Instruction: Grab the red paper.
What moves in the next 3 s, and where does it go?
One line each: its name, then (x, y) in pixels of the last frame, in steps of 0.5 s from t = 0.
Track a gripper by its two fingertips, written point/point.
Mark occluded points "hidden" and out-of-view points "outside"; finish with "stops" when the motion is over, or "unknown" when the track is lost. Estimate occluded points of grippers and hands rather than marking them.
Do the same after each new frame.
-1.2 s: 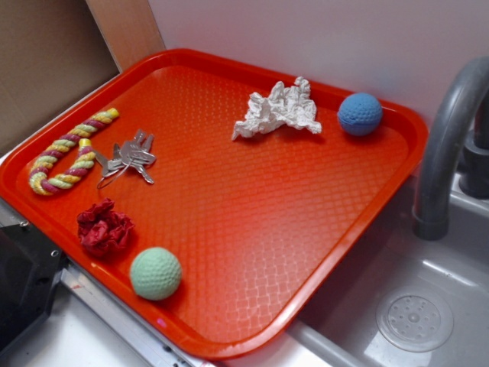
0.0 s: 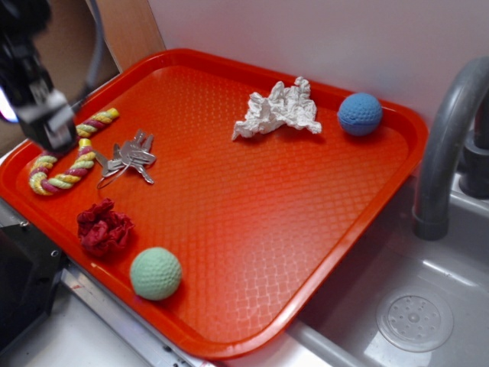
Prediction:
crumpled red paper: (105, 229) (103, 231) (102, 232) (99, 215) (95, 184) (90, 154) (88, 135)
green ball: (156, 274) (156, 274) (156, 274) (153, 271) (147, 268) (142, 264) (138, 261)
robot's right gripper: (11, 82)/(50, 100) (61, 161)/(95, 192) (87, 197)/(120, 234) (95, 217)/(124, 258) (99, 221)/(124, 257) (85, 202)/(109, 235) (93, 96)/(121, 118)

